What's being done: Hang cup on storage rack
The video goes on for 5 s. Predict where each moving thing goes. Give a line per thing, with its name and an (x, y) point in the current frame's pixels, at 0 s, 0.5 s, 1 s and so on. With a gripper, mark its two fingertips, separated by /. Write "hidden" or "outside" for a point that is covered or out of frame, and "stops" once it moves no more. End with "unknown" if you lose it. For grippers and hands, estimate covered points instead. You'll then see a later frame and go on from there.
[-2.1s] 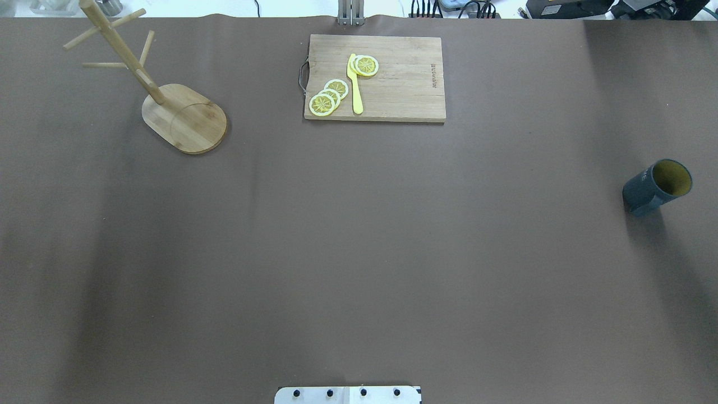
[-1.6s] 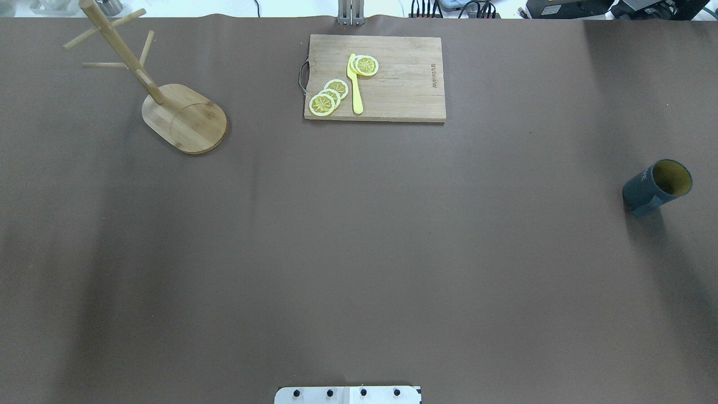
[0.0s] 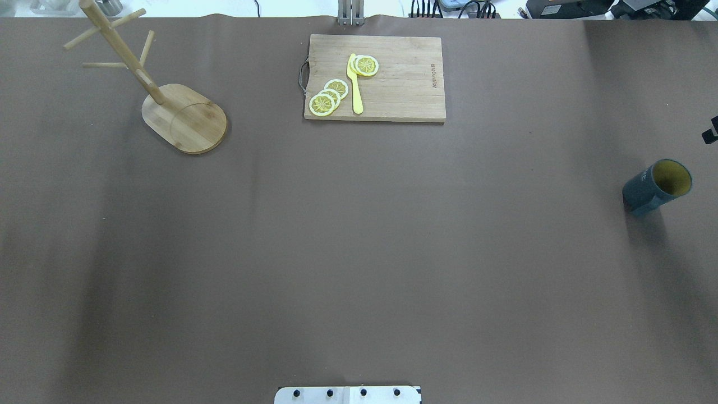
blue mug: (656, 186) (656, 186) (656, 186) (655, 185) (653, 184) (636, 182) (548, 179) (461, 176) (400, 183) (355, 195) (349, 205)
robot's right gripper: (701, 145)/outside (693, 158)/outside (681, 162)/outside (669, 167)/(710, 163) (665, 175)/(698, 171) (673, 175)/(676, 175) (630, 163)/(631, 163) (492, 160)/(494, 160) (400, 177)/(402, 177) (371, 187)/(373, 187) (369, 200)/(371, 199)

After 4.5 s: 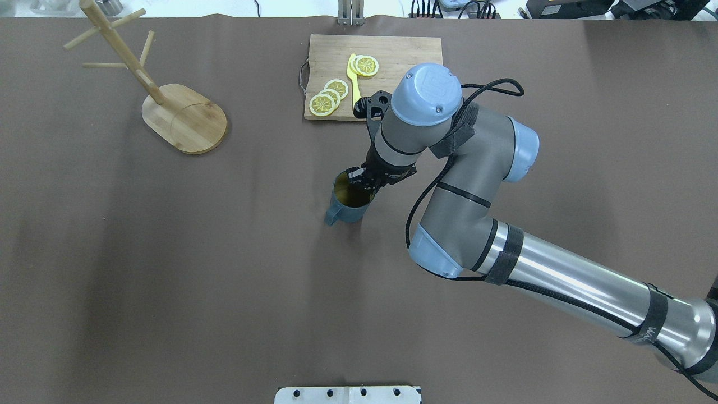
robot's left gripper: outside outside outside (7, 116)/(32, 131) (75, 124)/(98, 145) (158, 148)/(185, 172) (233, 193)/(263, 219) (274, 216)/(302, 244) (297, 227)/(323, 255) (309, 230)/(332, 256) (311, 224)/(334, 249)
robot's right gripper: (371, 189)/(372, 189) (369, 200)/(371, 200) (359, 198)/(376, 196) (362, 175)/(403, 172) (424, 142)/(465, 141) (454, 132)/(494, 131) (520, 117)/(561, 118) (650, 93)/(694, 89) (709, 79)/outside outside outside

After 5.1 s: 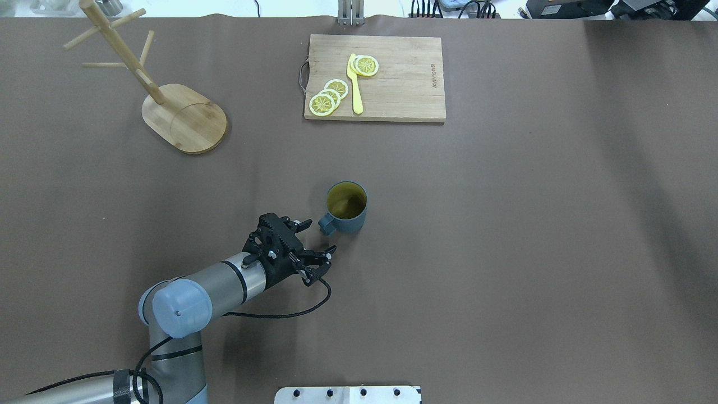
blue mug: (346, 208) (346, 207) (345, 204) (303, 140) (261, 76) (227, 42) (197, 20) (169, 2) (154, 7) (147, 14) (143, 19)
robot's left gripper: (313, 222)/(335, 246) (317, 218)/(337, 239) (328, 223)/(334, 229) (325, 192)/(332, 197) (274, 115)/(280, 113) (213, 54)/(215, 44) (186, 22)/(182, 10) (173, 9)/outside (159, 13)/(152, 1) (147, 20)/(140, 9) (143, 25)/(135, 14)

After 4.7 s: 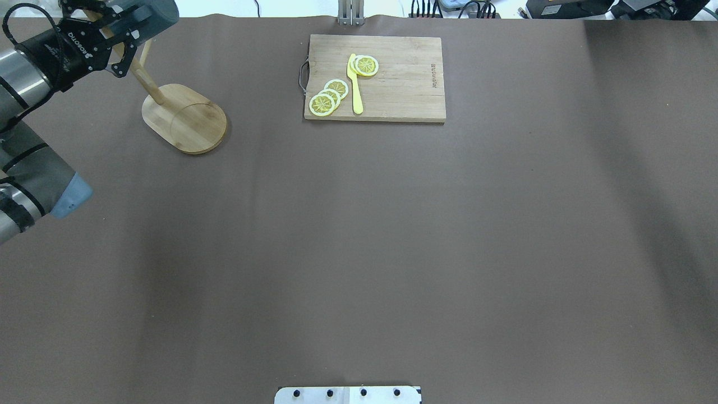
robot's left gripper: (144, 23)/(136, 13) (145, 28)/(134, 11) (144, 46)/outside (102, 73)/(71, 23) (10, 94)/(9, 66) outside outside outside outside stops

